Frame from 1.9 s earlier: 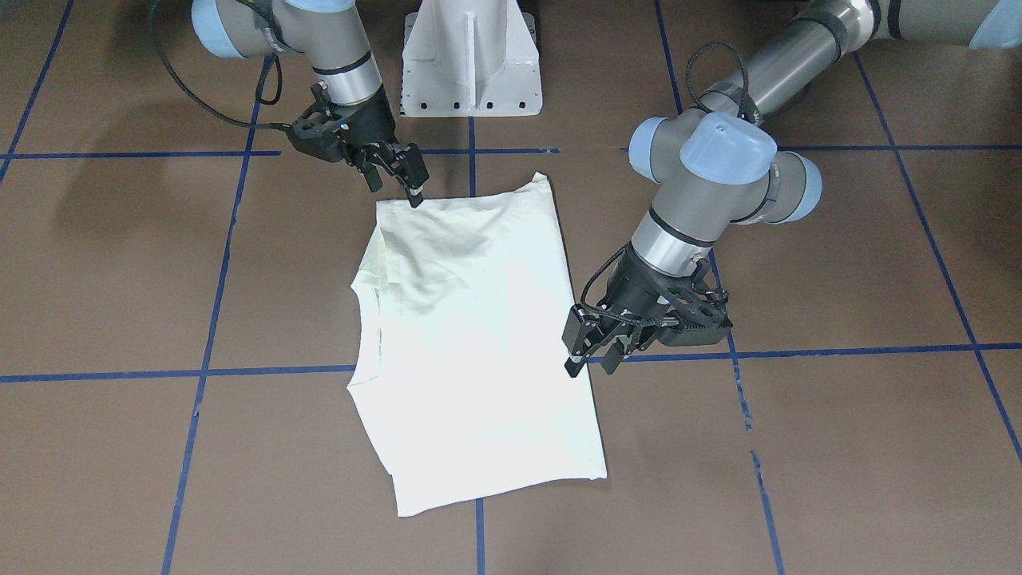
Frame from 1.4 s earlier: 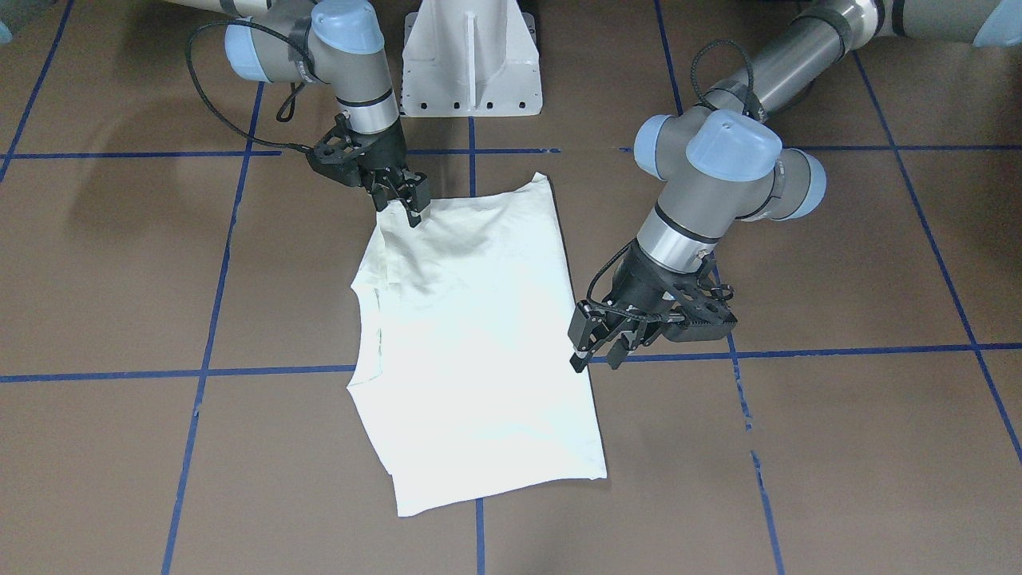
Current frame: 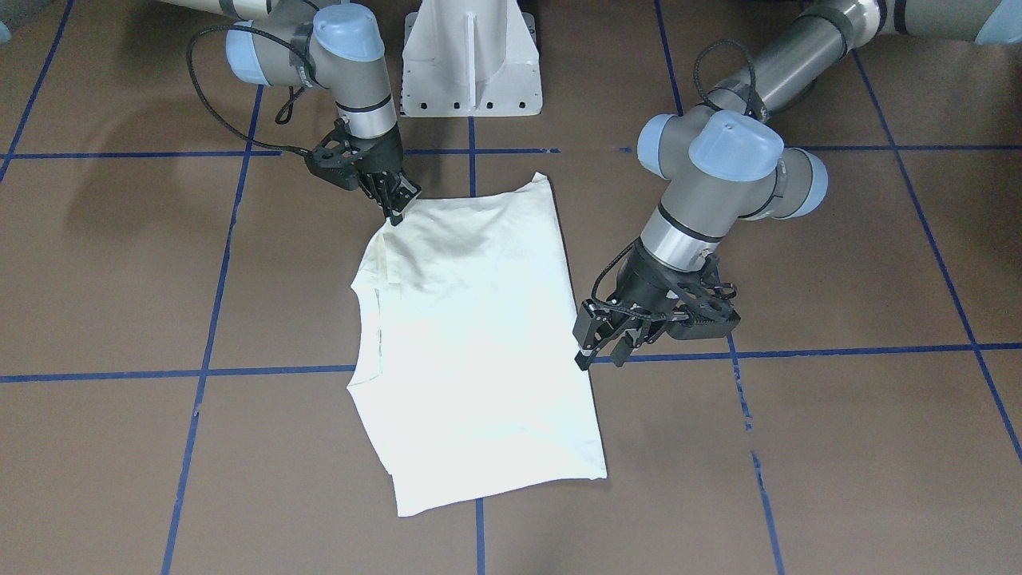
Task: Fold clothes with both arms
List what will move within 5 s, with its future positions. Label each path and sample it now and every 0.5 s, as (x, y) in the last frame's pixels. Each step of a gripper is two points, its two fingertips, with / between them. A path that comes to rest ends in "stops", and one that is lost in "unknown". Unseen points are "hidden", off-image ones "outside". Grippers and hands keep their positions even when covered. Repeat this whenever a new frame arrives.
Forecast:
white T-shirt: (474, 343) (474, 343) (472, 337) (469, 332) (468, 330) (467, 328) (466, 327) (466, 327) (466, 326) (468, 307) (470, 297)
robot's left gripper: (612, 365)/(579, 368) (616, 364)/(583, 366) (621, 334)/(590, 336) (582, 251)/(554, 252) (561, 196)/(535, 199) (563, 178)/(534, 186) (557, 172)/(533, 179) (551, 176)/(539, 180) (546, 179)/(544, 179) (531, 140)/(529, 140) (526, 106)/(525, 106)
robot's right gripper: (397, 226)/(392, 223) (399, 222)/(397, 221) (401, 214)/(399, 213) (396, 194)/(394, 193) (395, 192)/(393, 191) (393, 192)/(391, 192) (392, 192)/(390, 192) (392, 192)/(390, 192) (392, 192)/(390, 192) (393, 177)/(391, 176) (382, 158)/(380, 158)

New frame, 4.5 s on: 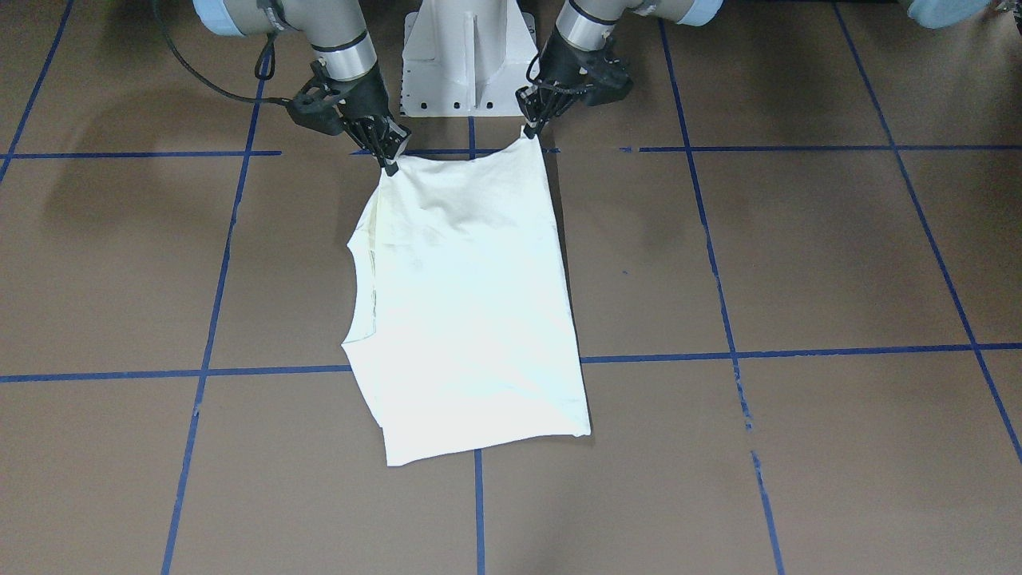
white T-shirt: (468, 307) (470, 297) (472, 296) (473, 309) (474, 323) (477, 332) stops
robot's left gripper: (530, 138)/(529, 138) (527, 107)/(525, 107) (552, 181)/(550, 182) (562, 249)/(561, 250) (573, 302)/(572, 303) (579, 348)/(577, 349) (594, 363)/(578, 366) (606, 342)/(604, 343) (593, 331)/(592, 331) (569, 313)/(569, 313) (544, 273)/(544, 273)
robot's right gripper: (392, 176)/(391, 175) (382, 159)/(380, 158) (387, 222)/(385, 221) (388, 267)/(386, 266) (397, 300)/(396, 299) (402, 335)/(401, 334) (402, 350)/(400, 348) stops

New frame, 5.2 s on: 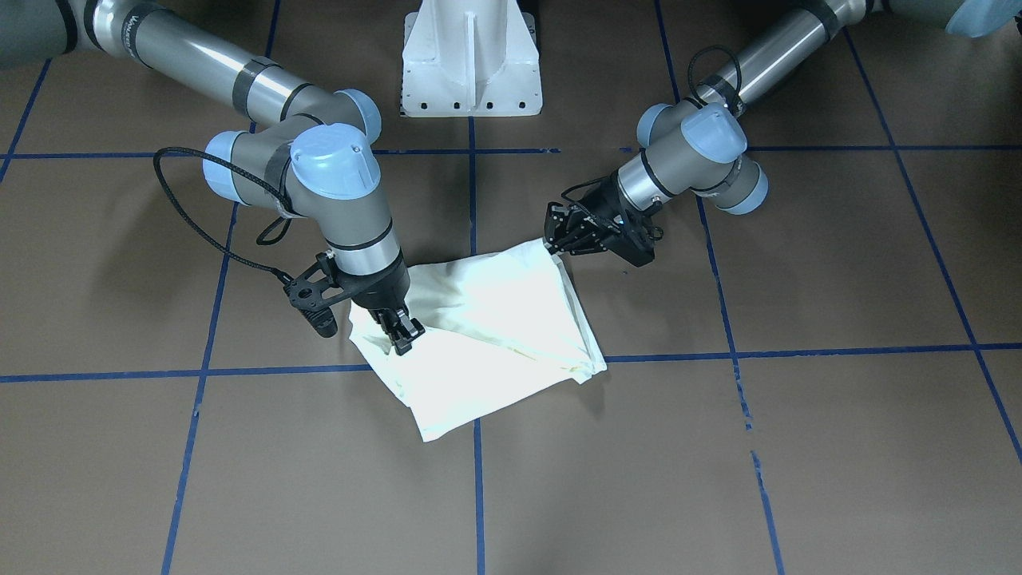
robot's left gripper: (536, 258)/(536, 258) (528, 218)/(528, 218) (547, 192)/(547, 192) (523, 230)/(522, 230) (514, 267)/(514, 267) (534, 283)/(534, 283) (549, 269)/(549, 269) (573, 239)/(573, 238) (660, 254)/(660, 254) (839, 266)/(839, 266) (1011, 260)/(1011, 260)
robot's right gripper: (403, 352)/(402, 351) (403, 353)/(401, 351) (416, 363)/(407, 354) (434, 381)/(396, 346) (441, 362)/(401, 329) (439, 361)/(400, 327) (436, 364)/(396, 331) (421, 366)/(380, 333) (321, 340)/(276, 315) (171, 318)/(118, 303) outside

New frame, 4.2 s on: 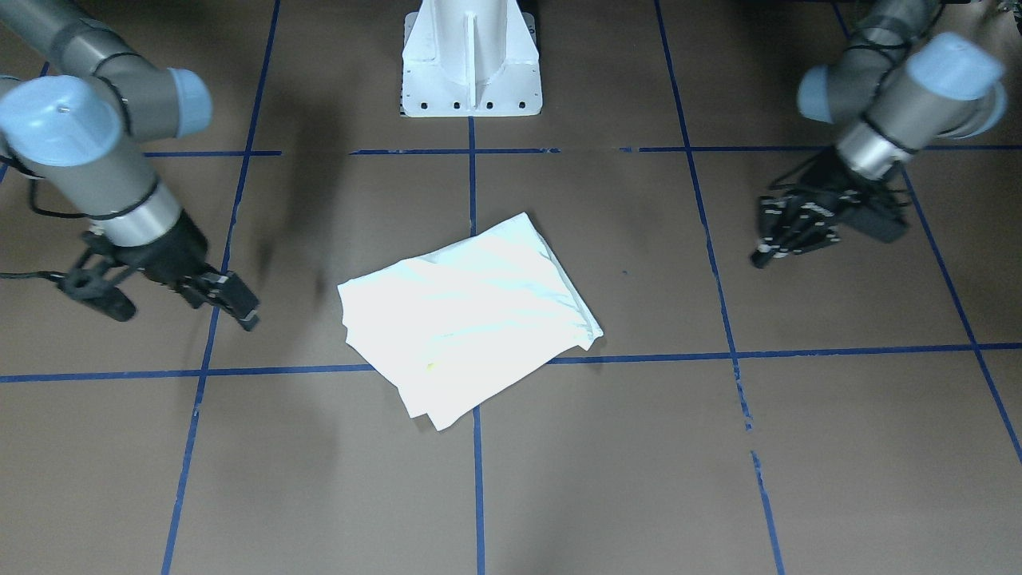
robot's left gripper: (747, 266)/(747, 266) (921, 265)/(921, 265) outside outside outside outside outside outside outside outside outside
robot's right gripper: (255, 328)/(207, 307) (70, 305)/(11, 295) outside outside outside outside outside stops

